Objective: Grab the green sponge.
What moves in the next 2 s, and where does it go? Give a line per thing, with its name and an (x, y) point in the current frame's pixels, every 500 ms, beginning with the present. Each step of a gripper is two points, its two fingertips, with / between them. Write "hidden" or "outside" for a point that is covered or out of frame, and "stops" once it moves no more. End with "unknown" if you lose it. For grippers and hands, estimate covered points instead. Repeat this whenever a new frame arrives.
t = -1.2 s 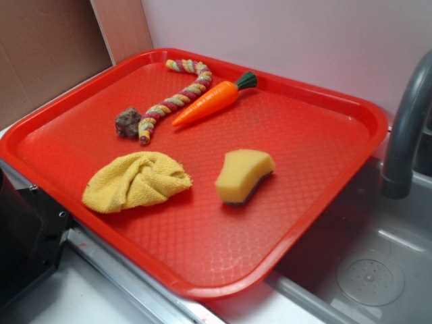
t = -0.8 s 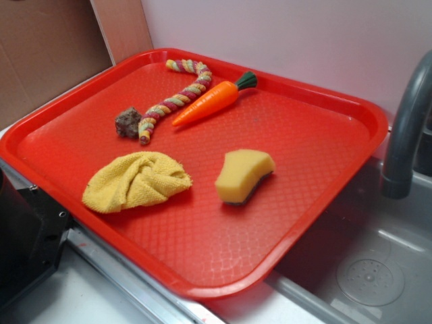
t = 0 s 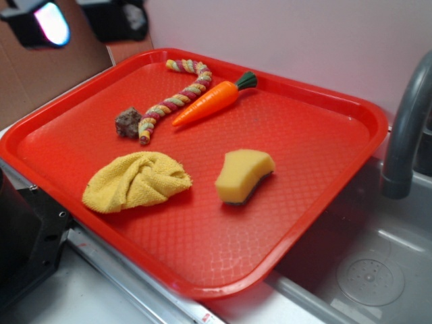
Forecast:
yellow sponge with dark green pad: (244, 177) (243, 177) (242, 177) (240, 177) (221, 143)
robot's right gripper: (66, 65)/(127, 60) (160, 117)/(225, 112) (204, 178)/(265, 180) (223, 198)/(278, 201) (212, 174)/(247, 178)

